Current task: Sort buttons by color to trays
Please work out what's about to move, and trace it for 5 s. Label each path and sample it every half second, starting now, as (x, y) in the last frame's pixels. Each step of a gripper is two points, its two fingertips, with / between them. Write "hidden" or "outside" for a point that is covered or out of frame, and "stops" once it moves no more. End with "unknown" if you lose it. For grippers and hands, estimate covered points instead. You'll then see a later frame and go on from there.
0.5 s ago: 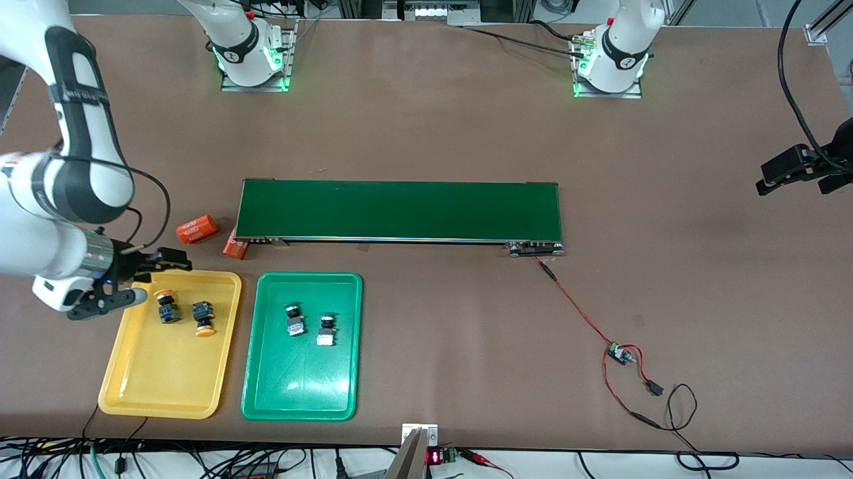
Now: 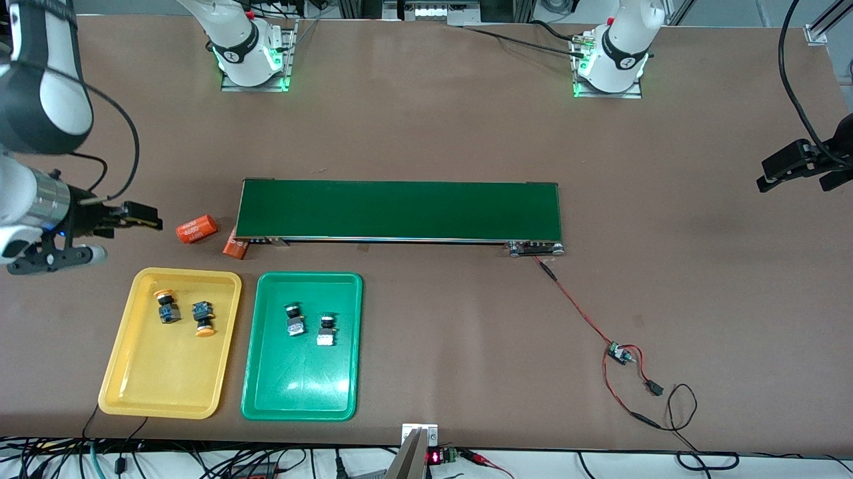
robot's right gripper: (114, 234)/(159, 226) (83, 183)/(133, 175) (82, 160)/(133, 154) (82, 151)/(132, 145) (80, 151)/(131, 149) (78, 152)/(129, 153) (71, 151)/(121, 154) (78, 153)/(128, 154) (81, 153)/(131, 154) (72, 154)/(123, 156) (64, 151)/(115, 154)

